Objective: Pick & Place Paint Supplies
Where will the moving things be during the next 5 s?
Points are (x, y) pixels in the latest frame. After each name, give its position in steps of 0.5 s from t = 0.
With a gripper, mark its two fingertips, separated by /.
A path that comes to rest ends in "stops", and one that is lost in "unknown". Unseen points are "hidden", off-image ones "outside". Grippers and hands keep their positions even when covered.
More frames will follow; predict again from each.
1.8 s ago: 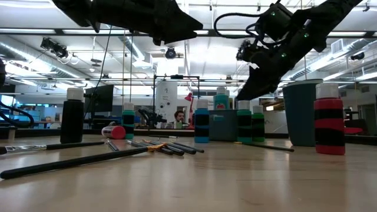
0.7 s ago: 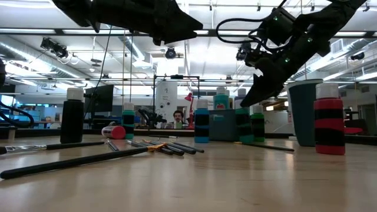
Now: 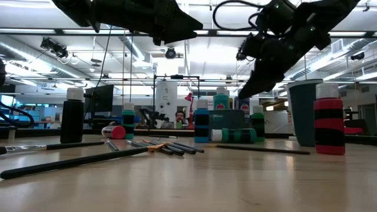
red paint bottle with black stripes: (329, 120) (329, 120) (329, 120) (323, 112) (317, 105) (243, 49) (242, 72) (241, 94) (236, 114) (234, 122) (233, 122)
robot's left gripper: (197, 35)/(203, 27) (198, 33)/(203, 25) (198, 33)/(203, 24) (199, 31)/(204, 21) (199, 29)/(204, 19) (200, 26)/(204, 15) stops
robot's right gripper: (241, 94)/(240, 97) (255, 64)/(246, 74) (323, 68)/(298, 79) (340, 97)/(314, 103) (315, 80)/(303, 85) (248, 35)/(243, 38) (243, 62)/(242, 63) (241, 83)/(241, 83) (236, 104)/(236, 104) (230, 110)/(231, 110) (232, 108)/(232, 108)

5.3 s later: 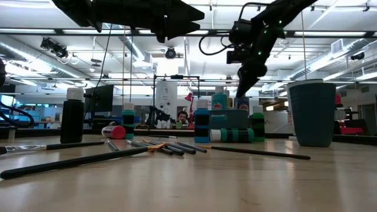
green paint bottle with black stripes: (258, 124) (258, 121) (258, 118) (256, 114) (244, 109) (239, 111) (239, 117) (239, 123) stops
robot's right gripper: (239, 97)/(238, 97) (259, 110)/(257, 109) (259, 111)/(258, 111) (255, 96)/(255, 96) (242, 91)/(242, 91) (241, 105)/(241, 105) (242, 106)/(242, 105) (235, 86)/(234, 86) (200, 74)/(198, 78) (195, 102)/(196, 103) (199, 105)/(199, 106)

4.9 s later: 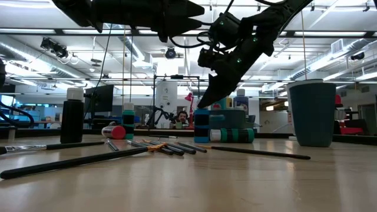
emerald paint bottle with black stripes: (232, 135) (232, 135) (232, 135) (232, 135) (232, 135) (232, 135) (232, 135) (232, 135) (232, 135) (232, 135) (215, 120)
light blue paint bottle with black stripes: (201, 121) (196, 101) (211, 88) (208, 120) stops
robot's right gripper: (200, 106)/(200, 107) (194, 83)/(196, 86) (209, 77)/(212, 78) (204, 111)/(208, 111) (204, 111)/(208, 110) (200, 86)/(204, 87) (209, 95)/(207, 95) (216, 132)/(214, 126) (220, 141)/(217, 133) (220, 138)/(218, 134) (215, 114)/(214, 112)

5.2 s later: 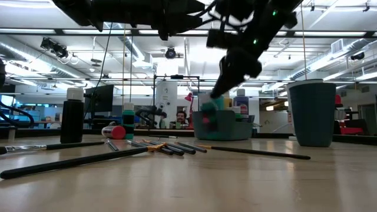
emerald paint bottle with black stripes: (208, 112) (154, 132) (149, 134) stops
dark blue paint bottle with black stripes: hidden hidden hidden hidden hidden hidden hidden hidden hidden (290, 45) (254, 64)
robot's left gripper: (202, 22)/(205, 9) (203, 24)/(204, 10) (202, 30)/(203, 16) (190, 63)/(192, 55) (188, 68)/(190, 59) (192, 60)/(197, 46) (195, 53)/(200, 37) stops
robot's right gripper: (213, 95)/(213, 94) (217, 62)/(217, 62) (235, 69)/(229, 76) (272, 62)/(255, 74) outside outside outside outside outside (317, 25)/(303, 24) (265, 50)/(258, 48)

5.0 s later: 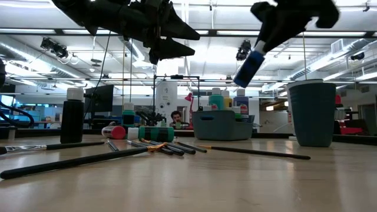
dark blue paint bottle with black stripes: (251, 65) (237, 93) (236, 118) (230, 121) hidden hidden hidden hidden hidden hidden hidden
teal paint bottle with black stripes: (128, 121) (128, 121) (128, 121) (128, 121) (128, 121) (128, 121) (128, 121) (128, 121) (128, 121) (137, 117) (168, 90)
robot's left gripper: (195, 52)/(200, 37) (195, 50)/(199, 40) (196, 49)/(198, 41) (196, 49)/(198, 41) (195, 50)/(199, 40) (196, 50)/(199, 37) (181, 73)/(187, 69) (146, 99)/(159, 98) (133, 109)/(146, 110) (131, 116)/(140, 116) (177, 77)/(183, 71)
robot's right gripper: (263, 51)/(256, 50) (245, 83)/(241, 81) (245, 112)/(240, 110) (235, 111)/(228, 106) (234, 106)/(229, 100) (233, 66)/(230, 67) (215, 41)/(210, 46) (216, 56)/(215, 60) (222, 75)/(220, 77) (222, 75)/(220, 77) (222, 69)/(220, 72)

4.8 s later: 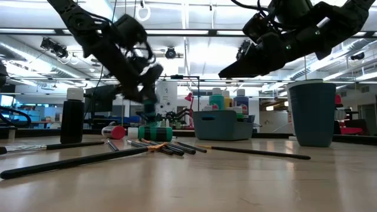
emerald paint bottle with black stripes: (150, 134) (150, 134) (150, 134) (150, 134) (150, 134) (150, 134) (150, 134) (150, 134) (171, 107) (196, 73) (205, 61)
teal paint bottle with black stripes: (150, 110) (195, 59) (204, 103) (204, 121) stops
robot's left gripper: (152, 105)/(159, 102) (194, 56)/(201, 50) (200, 100)/(208, 97) (202, 113)/(209, 111) (203, 97)/(213, 93) (177, 68)/(184, 63) (157, 117)/(162, 119) (136, 130)/(140, 134) (137, 139)/(138, 141) (176, 91)/(177, 92) (191, 69)/(190, 70)
robot's right gripper: (221, 73)/(219, 75) (244, 65)/(243, 65) (250, 61)/(250, 61) (250, 61)/(250, 61) (251, 60)/(249, 61) (248, 59)/(246, 62) (245, 66)/(242, 68) (245, 66)/(243, 69) (246, 66)/(243, 69) (235, 55)/(234, 60) (216, 60)/(213, 60)

